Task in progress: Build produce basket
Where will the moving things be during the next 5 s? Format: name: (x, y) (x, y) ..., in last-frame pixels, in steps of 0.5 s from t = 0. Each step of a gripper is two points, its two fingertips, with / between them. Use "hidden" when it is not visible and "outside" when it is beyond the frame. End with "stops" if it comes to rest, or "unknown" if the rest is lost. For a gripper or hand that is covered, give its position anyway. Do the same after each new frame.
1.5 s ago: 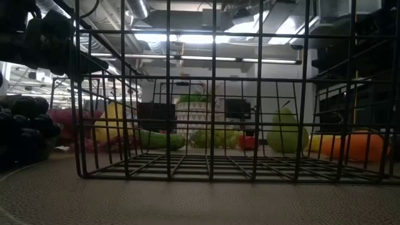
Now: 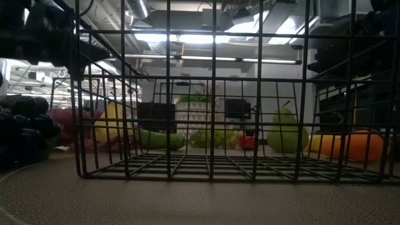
robot's left gripper: (106, 52)/(106, 51) (108, 39)/(108, 38) (108, 50)/(108, 49) (106, 56)/(106, 55) (103, 66)/(104, 65) (110, 30)/(110, 29) (107, 17)/(104, 12) (108, 20)/(105, 10) (113, 11)/outside outside outside
robot's right gripper: (296, 57)/(292, 66) (291, 62)/(294, 69) (291, 58)/(294, 64) (291, 69)/(294, 75) (289, 75)/(292, 81) outside/(303, 6) outside outside outside outside (327, 37)/(328, 53)

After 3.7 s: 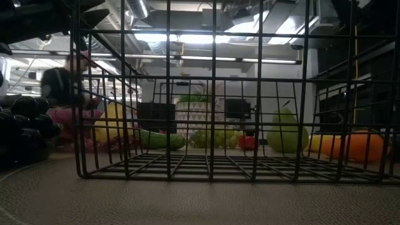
yellow banana: (346, 142) (346, 142) (346, 142) (346, 142) (346, 142) (346, 142) (346, 142) (346, 142) (344, 136) (330, 90) (284, 15)
robot's left gripper: (107, 14)/(104, 4) outside outside outside outside outside outside outside outside outside outside
robot's right gripper: outside outside outside/(336, 16) (326, 60)/(329, 73) (325, 90)/(333, 100) (323, 112)/(334, 118) (315, 130)/(326, 133) (319, 147)/(329, 147) (321, 143)/(326, 142) (303, 90)/(307, 91) outside/(253, 9)

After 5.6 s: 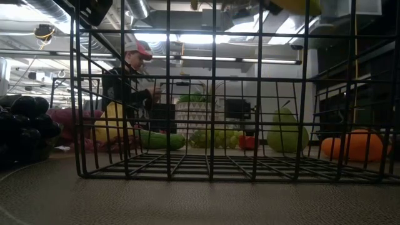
yellow banana: (262, 1) (253, 34) (253, 39) (248, 34) (241, 29) (235, 24) (230, 22) (227, 21) (229, 18) (230, 34) (203, 130)
robot's left gripper: outside outside outside outside outside outside (111, 10)/outside stops
robot's right gripper: outside (229, 34)/(228, 46) (228, 35)/(228, 48) (222, 29)/(222, 45) (218, 24)/(217, 41) (213, 18)/(212, 36) (211, 16)/(207, 32) (207, 16)/(205, 32) (207, 8)/(204, 26) (206, 13)/(205, 33) outside/(210, 29)

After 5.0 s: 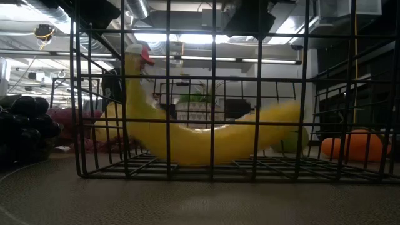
robot's right gripper: outside/(210, 29) outside/(252, 2) outside/(259, 8) outside outside/(240, 4) (269, 63)/(274, 62) (274, 77)/(280, 73) (269, 79)/(274, 83) (267, 73)/(272, 77) (272, 87)/(275, 90) (271, 95)/(273, 97)

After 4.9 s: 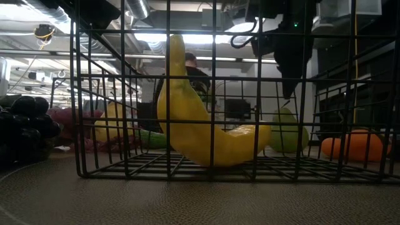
yellow banana: (202, 127) (202, 127) (202, 127) (202, 127) (202, 127) (197, 124) (190, 121) (184, 135) (182, 145) stops
green pear: (287, 133) (287, 133) (283, 129) (262, 109) (240, 90) (256, 98) (282, 112) (291, 123) (291, 126) stops
robot's right gripper: (271, 94)/(273, 96) (272, 98)/(274, 99) (271, 103)/(272, 104) (270, 103)/(270, 103) (243, 68)/(243, 68) outside outside outside outside (220, 28)/(221, 29) (279, 53)/(281, 54)

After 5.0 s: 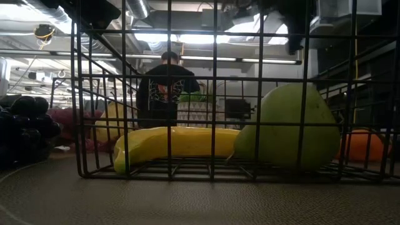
robot's right gripper: (279, 53)/(281, 54) (323, 50)/(327, 55) (361, 97)/(370, 100) (384, 120)/(398, 125) outside outside outside outside outside (393, 130)/(398, 130) (315, 36)/(318, 37)

